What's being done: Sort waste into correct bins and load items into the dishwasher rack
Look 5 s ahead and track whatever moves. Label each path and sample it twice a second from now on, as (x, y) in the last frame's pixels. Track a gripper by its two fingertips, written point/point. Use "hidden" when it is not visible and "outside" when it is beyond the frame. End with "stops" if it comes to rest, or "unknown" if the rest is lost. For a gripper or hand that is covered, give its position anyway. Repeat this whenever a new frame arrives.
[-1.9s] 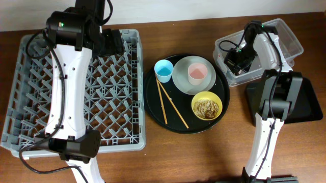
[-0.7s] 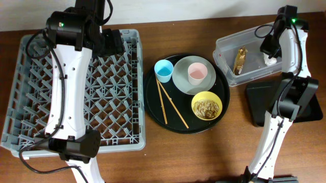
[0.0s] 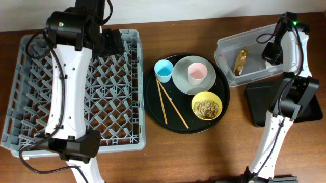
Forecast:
black rectangular bin: (284, 102) (284, 102) (284, 102) (284, 102) (284, 102) (284, 102) (280, 103) (273, 105) (267, 107) stops
robot's right gripper: (274, 65)/(274, 65) (277, 69)/(277, 69) (277, 70)/(277, 70) (296, 22)/(308, 30) (300, 76)/(314, 86) (266, 108)/(266, 108) (250, 114)/(253, 116) (236, 116)/(240, 117) (234, 118)/(237, 119) (255, 90)/(255, 90) (305, 143)/(305, 143)

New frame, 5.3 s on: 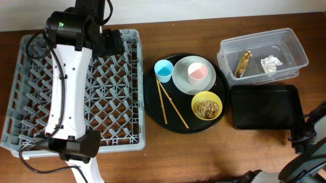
yellow bowl: (207, 106) (207, 106) (207, 106) (207, 106) (207, 106) (207, 106) (207, 106) (207, 106) (207, 106) (211, 106) (253, 97)
tan food scraps: (206, 109) (206, 109) (206, 109) (206, 109) (206, 109) (206, 109) hidden hidden hidden (210, 110) (254, 102)
robot's right gripper: (296, 149)/(296, 149) (286, 133)/(286, 133) (282, 125)/(282, 125) (276, 130)/(276, 130) (258, 82)/(277, 89) (220, 85)/(223, 84) (194, 108)/(203, 104) (189, 112)/(196, 109) (193, 114)/(195, 114) (198, 109)/(198, 109) (246, 93)/(246, 94)

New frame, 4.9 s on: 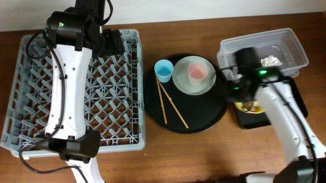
yellow bowl: (251, 98) (264, 95) (260, 91) (265, 95) (266, 98) (254, 93) (242, 89) (230, 90) (217, 100) (210, 106) (210, 106)
tan food scraps: (250, 103) (268, 101) (260, 104) (264, 106) (267, 108) stops
robot's right gripper: (234, 96)/(234, 96) (259, 88)/(259, 88) (267, 86)/(266, 86) (272, 89)/(272, 89) (280, 92)/(280, 92) (279, 93)/(279, 93) (277, 72)/(277, 72) (202, 102)/(203, 102) (196, 108)/(196, 108) (192, 101)/(200, 98) (255, 86)/(280, 95)

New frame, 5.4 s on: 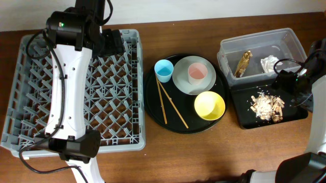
wooden chopstick: (173, 104) (173, 104) (173, 104) (173, 104) (173, 104) (173, 104) (173, 103) (169, 97) (150, 76) (133, 84) (135, 89)
blue cup: (164, 71) (164, 71) (164, 71) (164, 71) (164, 71) (164, 71) (165, 67) (168, 61) stops
robot's left gripper: (86, 54)/(116, 48) (138, 73)/(145, 72) (169, 99)/(173, 100) (179, 112)/(182, 112) (173, 112)/(178, 111) (174, 110)/(179, 109) (175, 111)/(175, 111) (175, 103)/(175, 103) (142, 81)/(142, 81) (133, 89)/(133, 89) (133, 95)/(133, 95)

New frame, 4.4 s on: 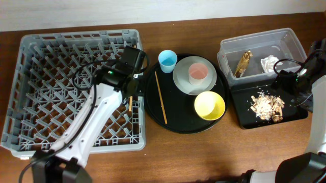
wooden chopstick: (132, 82) (134, 88) (137, 92) stops
wooden chopstick: (161, 98) (161, 98) (161, 98) (161, 98) (161, 98) (161, 98) (160, 96) (158, 94) (137, 74) (129, 84) (131, 92)
robot's left gripper: (132, 87)/(132, 87) (133, 94)/(133, 94) (122, 94)/(134, 93) (143, 89)/(155, 88) (162, 98)/(167, 97) (162, 106)/(166, 106) (161, 106)/(165, 105) (159, 100)/(159, 100) (133, 84)/(133, 84) (128, 92)/(128, 92) (127, 98)/(132, 98)

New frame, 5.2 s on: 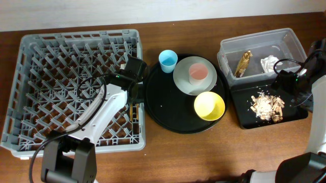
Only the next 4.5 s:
robot's left gripper: (125, 98)/(134, 97) (105, 74)/(129, 71) (59, 84)/(89, 74) (59, 84)/(89, 74) (59, 84)/(89, 74) (46, 72)/(76, 61) (74, 61)/(100, 48) (106, 67)/(131, 57) (124, 70)/(131, 68) (148, 39)/(157, 39)
robot's right gripper: (275, 89)/(301, 104) (275, 89)/(301, 104) (275, 89)/(301, 104) (281, 83)/(307, 98) (276, 74)/(300, 90) stops

